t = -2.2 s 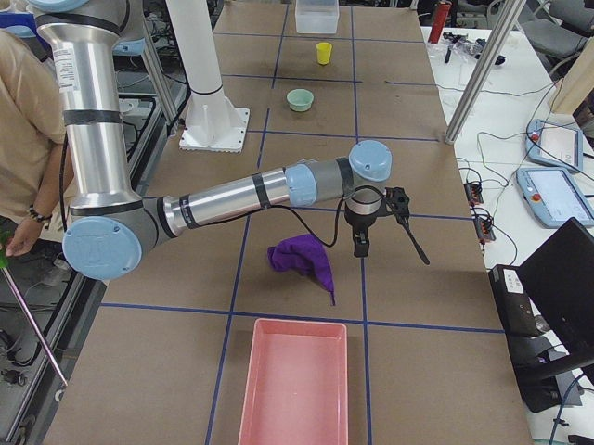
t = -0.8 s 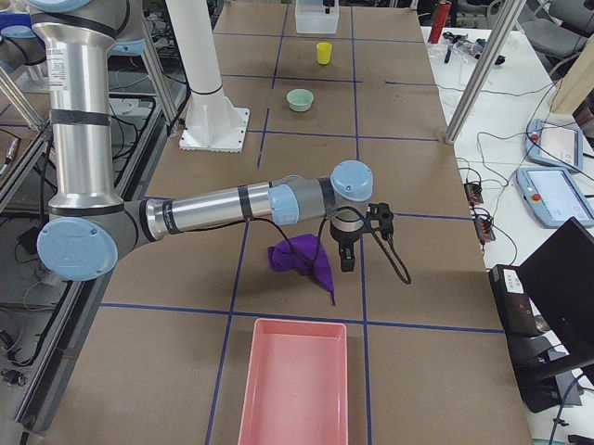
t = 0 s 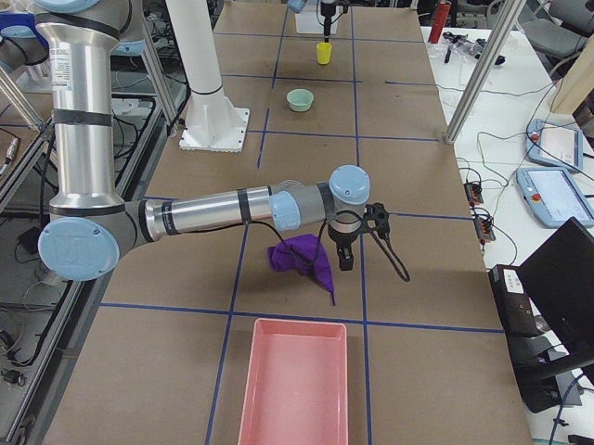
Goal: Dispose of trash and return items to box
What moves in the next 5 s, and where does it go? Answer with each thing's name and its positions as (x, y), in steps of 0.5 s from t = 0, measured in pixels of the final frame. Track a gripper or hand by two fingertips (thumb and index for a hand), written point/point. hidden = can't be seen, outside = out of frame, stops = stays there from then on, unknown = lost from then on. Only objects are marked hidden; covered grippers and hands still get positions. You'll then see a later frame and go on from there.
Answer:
yellow cup: (324, 53) (325, 53) (325, 54) (327, 51) (328, 48) hidden hidden hidden (322, 10) stops
robot's left gripper: (326, 39)/(325, 46) (324, 45)/(322, 52) (325, 48)/(323, 54) (326, 53)/(326, 54) (332, 36)/(331, 36) outside outside (324, 3)/(324, 3) (321, 14)/(321, 14) (320, 16)/(320, 16) (327, 11)/(325, 15)
robot's right gripper: (338, 238)/(343, 266) (338, 238)/(343, 266) (338, 238)/(343, 267) (338, 238)/(343, 267) (338, 235)/(344, 264) (333, 221)/(339, 248) (332, 209)/(335, 234) (329, 208)/(331, 233) (325, 207)/(327, 231) (323, 207)/(326, 231) (308, 229)/(310, 253)

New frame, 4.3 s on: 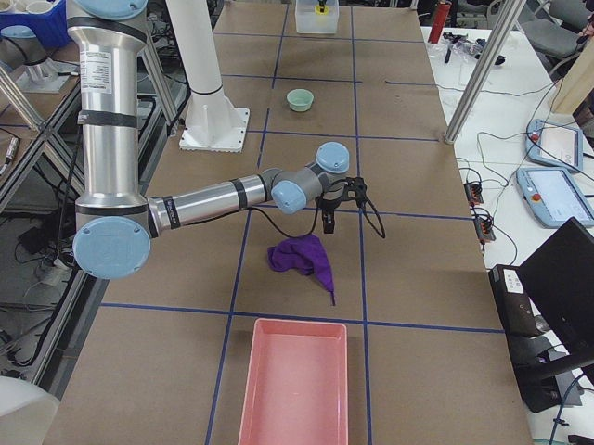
light green bowl: (300, 100) (300, 100) (300, 100) (300, 100) (300, 100) (300, 100) (300, 100) (300, 100) (300, 100) (305, 95) (309, 90)
purple cloth: (303, 260) (303, 260) (303, 260) (305, 257) (315, 246) (323, 242) (312, 288) (302, 333) (293, 374) (293, 382) (293, 391)
robot's left gripper: (320, 16)/(320, 16) (323, 13)/(322, 16) (336, 4)/(332, 11) outside/(346, 5) (344, 22)/(344, 27) (329, 50)/(331, 55) (316, 70)/(319, 76) (310, 77)/(312, 84) (302, 86)/(304, 93) (299, 95)/(301, 103) (300, 98)/(300, 98)
robot's right gripper: (324, 207)/(326, 231) (314, 221)/(317, 245) (299, 239)/(299, 263) (296, 246)/(295, 263) (299, 242)/(299, 243) (318, 223)/(318, 224) (324, 243)/(324, 244) (304, 310)/(304, 312) (287, 360)/(287, 362) (284, 376)/(283, 388) (300, 343)/(302, 380)

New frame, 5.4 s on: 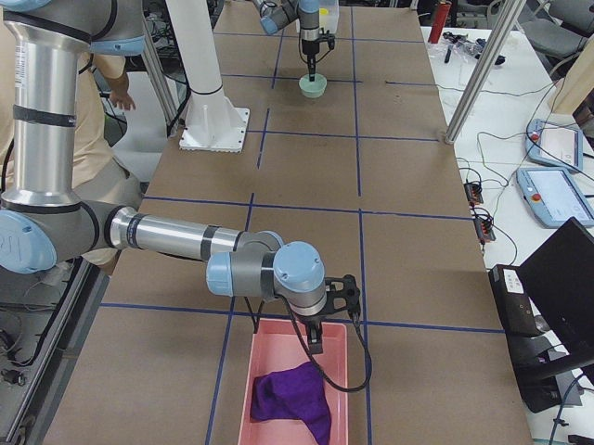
light green bowl: (313, 86) (324, 51) (335, 16) (334, 1) (324, 0) (320, 2) (319, 4) stops
green-handled reacher stick: hidden hidden hidden hidden hidden (100, 248) (99, 257) (97, 267) (107, 254) (123, 228) (132, 219)
human hand on the left: (133, 105)/(127, 110) outside outside outside (133, 162)/(127, 170) (133, 157)/(126, 163) (127, 167)/(122, 173) (121, 180)/(116, 187) (122, 177)/(117, 186) (126, 167)/(122, 177) (128, 165)/(125, 174)
human hand on the right: outside outside outside outside outside outside outside (123, 184)/(124, 194) (125, 178)/(127, 188) (128, 169)/(131, 179) (129, 165)/(133, 176)
robot's left gripper: (316, 78)/(316, 78) (338, 38)/(337, 39) (344, 1)/(343, 1) outside outside outside outside outside outside outside outside/(323, 4)
robot's right gripper: (316, 302)/(320, 337) (324, 281)/(329, 314) (328, 266)/(333, 298) (329, 261)/(334, 293) (329, 264)/(333, 295) (329, 264)/(333, 296) (328, 263)/(333, 294) (329, 260)/(334, 291) (331, 256)/(336, 287) stops

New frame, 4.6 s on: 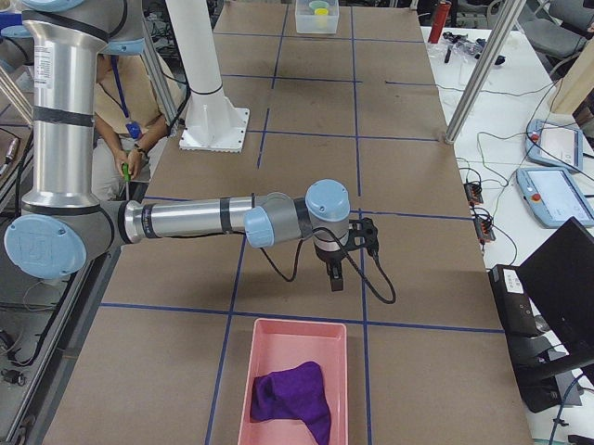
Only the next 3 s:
green-handled reacher stick: (127, 222) (133, 217) (139, 212) (134, 211) (126, 210) (115, 213) (99, 223)
human hand on the left: (127, 165)/(123, 175) (129, 165)/(126, 174) (131, 164)/(128, 173) (127, 161)/(124, 170) (123, 156)/(120, 167) (118, 152)/(115, 163) (113, 148)/(110, 158)
human hand on the right: (129, 167)/(132, 177) (129, 165)/(134, 176) (130, 163)/(135, 175) (126, 158)/(131, 171) (122, 154)/(126, 167) (117, 151)/(121, 164) (112, 150)/(115, 164)
robot's left gripper: outside/(331, 0) outside/(321, 5) (324, 1)/(321, 9) (333, 2)/(329, 10) stops
robot's right gripper: (331, 255)/(337, 286) (330, 254)/(334, 284) (329, 249)/(333, 279) (326, 246)/(331, 276) (322, 242)/(328, 271) (315, 235)/(321, 263) (317, 236)/(323, 264)

